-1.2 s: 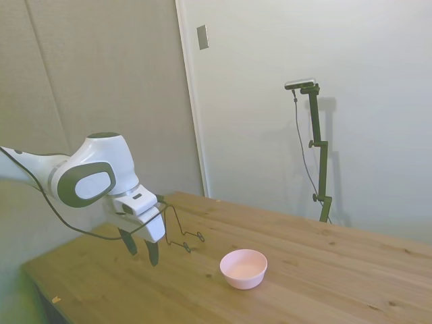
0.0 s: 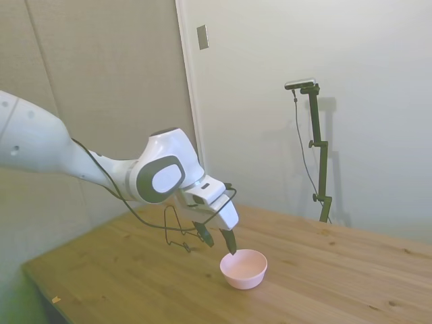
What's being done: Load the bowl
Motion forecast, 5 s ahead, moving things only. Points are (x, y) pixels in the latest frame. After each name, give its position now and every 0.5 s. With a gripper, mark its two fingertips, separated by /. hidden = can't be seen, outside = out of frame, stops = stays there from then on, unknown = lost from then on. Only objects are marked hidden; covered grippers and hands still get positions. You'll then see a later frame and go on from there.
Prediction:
pink bowl: (244, 269) (244, 269) (244, 269) (240, 265) (230, 254) (221, 242) (207, 227) (191, 212) (187, 215) (184, 218) (182, 219)
gripper: (237, 254)/(218, 247) (236, 265)/(218, 257) (236, 269)/(218, 261) (234, 270)/(220, 262) (230, 268)/(223, 264) (221, 253)/(221, 253) (192, 213)/(192, 213) (180, 204)/(180, 204) (174, 205)/(174, 205) (173, 206)/(173, 206) (172, 208)/(172, 208)

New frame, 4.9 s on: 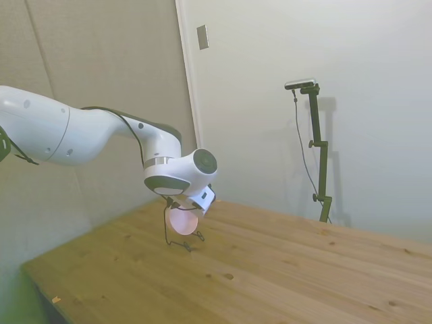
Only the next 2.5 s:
gripper: (172, 207)/(172, 207) (173, 211)/(173, 211) (172, 214)/(172, 214) (172, 214)/(171, 214) (180, 206)/(170, 199) (188, 209)/(170, 197)

